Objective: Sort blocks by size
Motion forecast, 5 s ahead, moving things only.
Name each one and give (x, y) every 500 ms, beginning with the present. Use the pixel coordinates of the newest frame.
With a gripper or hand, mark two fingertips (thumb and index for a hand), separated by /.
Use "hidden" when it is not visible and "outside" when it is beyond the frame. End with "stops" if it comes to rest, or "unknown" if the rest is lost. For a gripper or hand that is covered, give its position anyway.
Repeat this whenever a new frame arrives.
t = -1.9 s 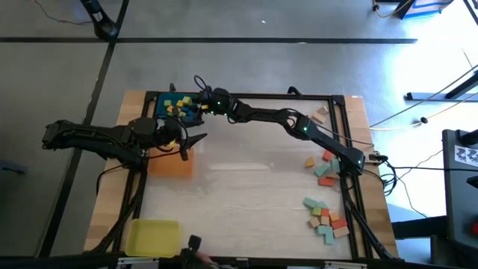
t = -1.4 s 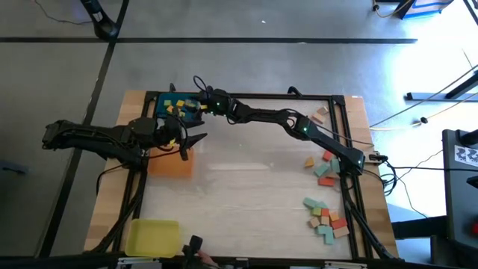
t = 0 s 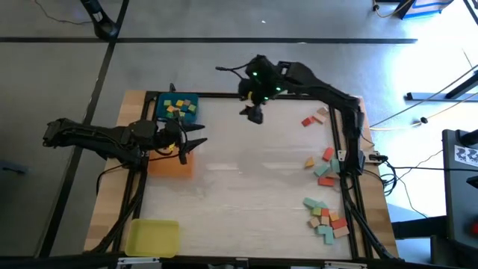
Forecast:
robot's right gripper: (240, 115)/(241, 102) (262, 130)/(264, 114) (289, 144)/(295, 131) (306, 161)/(315, 152) (311, 184)/(320, 176) (314, 212)/(323, 205) (312, 221)/(320, 212) (291, 211)/(298, 201) (283, 180)/(289, 169) (281, 179)/(290, 171) (279, 179)/(285, 174)

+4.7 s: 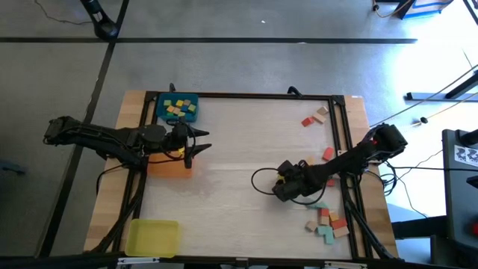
green cube: hidden hidden hidden (235, 129) (224, 124) (206, 114) (187, 104) (186, 102) (191, 103) stops
human hand: outside outside outside outside outside outside (197, 264)/(193, 257) (196, 261)/(196, 253) (206, 263)/(205, 255) outside outside
robot's right gripper: (277, 181)/(286, 173) (280, 178)/(284, 174) (265, 164)/(268, 158) (240, 138)/(242, 132) (223, 125)/(225, 120) (198, 117)/(201, 112) (183, 105)/(186, 99) (183, 97)/(187, 92) (185, 103)/(190, 93) (214, 99)/(218, 87) (246, 118)/(248, 105)

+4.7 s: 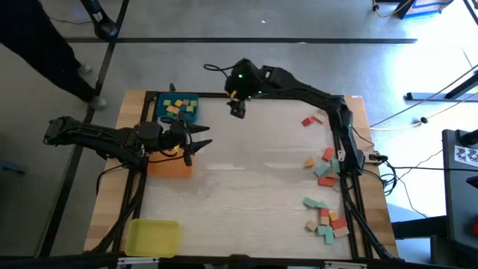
teal block: (310, 203) (310, 203) (310, 203) (310, 203) (310, 203) (310, 203) hidden (310, 203) (310, 203) (309, 201) (303, 192)
robot's right gripper: (228, 104)/(231, 91) (254, 124)/(256, 111) (265, 133)/(268, 119) (299, 140)/(306, 129) (312, 163)/(322, 156) (307, 189)/(316, 183) (315, 219)/(325, 214) (312, 223)/(322, 217) (316, 219)/(326, 212) (312, 218)/(322, 211) (291, 205)/(299, 196)

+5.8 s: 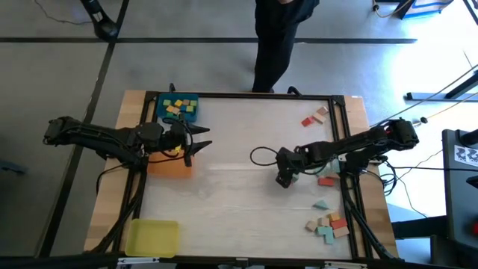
red cube: hidden hidden hidden hidden hidden (239, 132) (222, 117) (199, 106) (187, 99) hidden hidden
human hand: outside outside outside outside outside outside outside outside (198, 265)/(198, 256) (203, 263)/(204, 254) (210, 262)/(212, 252)
robot's right gripper: (279, 176)/(285, 167) (285, 185)/(289, 174) (286, 185)/(291, 177) (285, 187)/(287, 181) (257, 161)/(258, 154) (236, 136)/(238, 129) (218, 122)/(221, 116) (196, 112)/(199, 106) (183, 102)/(187, 96) (183, 102)/(189, 93) (193, 92)/(201, 82)

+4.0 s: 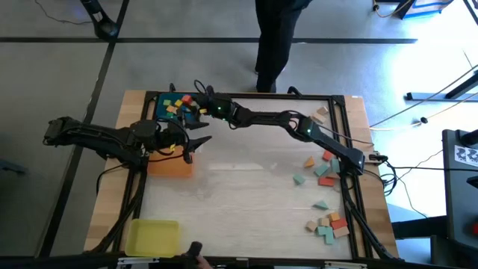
red cube: (187, 99) hidden hidden (191, 114) stops
human hand: (198, 265)/(198, 256) (203, 263)/(204, 254) (210, 262)/(212, 252) (228, 259)/(232, 247) outside outside outside outside outside outside outside
robot's right gripper: (183, 102)/(187, 96) (183, 102)/(189, 93) (193, 92)/(201, 82) (209, 83)/(217, 73) (238, 90)/(244, 77) (270, 129)/(276, 115) (297, 160)/(303, 147) (303, 195)/(311, 184) (307, 226)/(315, 216) (309, 231)/(317, 221) (310, 228)/(315, 221)

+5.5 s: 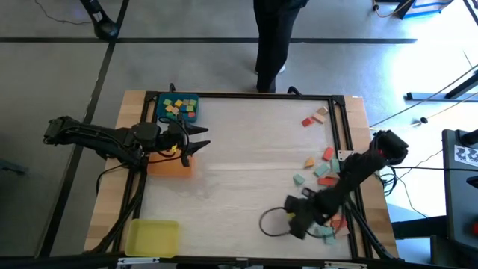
plain wooden cube: hidden hidden (216, 117) (193, 104) (187, 97) hidden hidden (187, 101) stops
robot's left gripper: (209, 131)/(210, 141) (208, 127)/(210, 138) (206, 122)/(208, 133) stops
robot's right gripper: (294, 219)/(296, 212) (252, 160)/(254, 153) (213, 122)/(215, 116) (190, 106)/(193, 100) (182, 96)/(186, 91) (182, 100)/(188, 92) (185, 84)/(192, 75) (220, 78)/(225, 65) (264, 130)/(267, 116) (278, 172)/(280, 158) (305, 195)/(310, 183)

